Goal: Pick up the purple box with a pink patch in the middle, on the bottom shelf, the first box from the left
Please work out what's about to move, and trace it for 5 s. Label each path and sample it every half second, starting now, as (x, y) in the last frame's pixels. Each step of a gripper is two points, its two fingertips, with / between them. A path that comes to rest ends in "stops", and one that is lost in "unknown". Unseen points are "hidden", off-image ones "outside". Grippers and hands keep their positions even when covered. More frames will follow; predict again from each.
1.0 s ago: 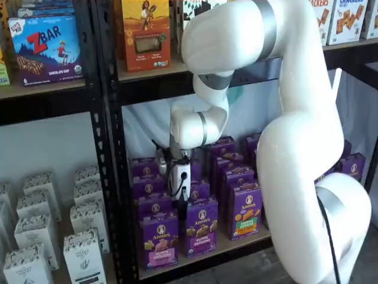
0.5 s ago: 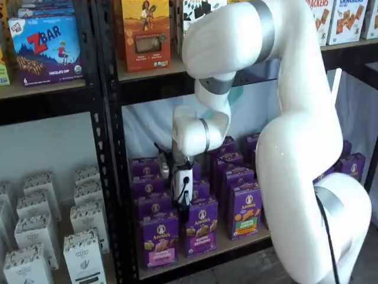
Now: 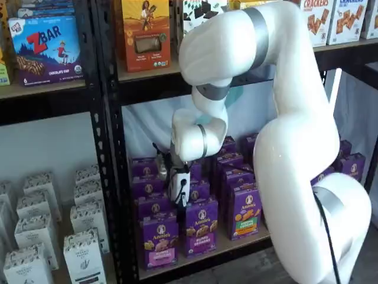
robot gripper: (182, 224)/(176, 211) (178, 225)/(172, 212) (174, 227)/(168, 214) (171, 230)/(166, 217) (171, 232)/(165, 218) (171, 233)/(165, 220) (170, 235)/(165, 222) (170, 236)/(165, 223) (170, 235)/(166, 225) stops

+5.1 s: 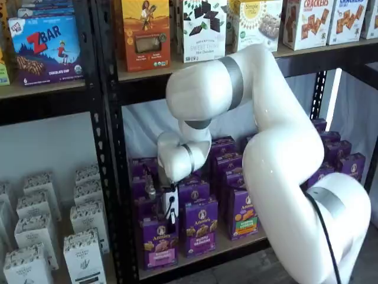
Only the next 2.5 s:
purple box with pink patch: (159, 242) (160, 243) (161, 244) (162, 246) (167, 244) (172, 233)
robot gripper: (171, 233)/(168, 227) (171, 233)/(168, 226) (172, 233)/(169, 227) (174, 235)/(171, 228) (178, 233)/(175, 226) (184, 220)/(181, 214)

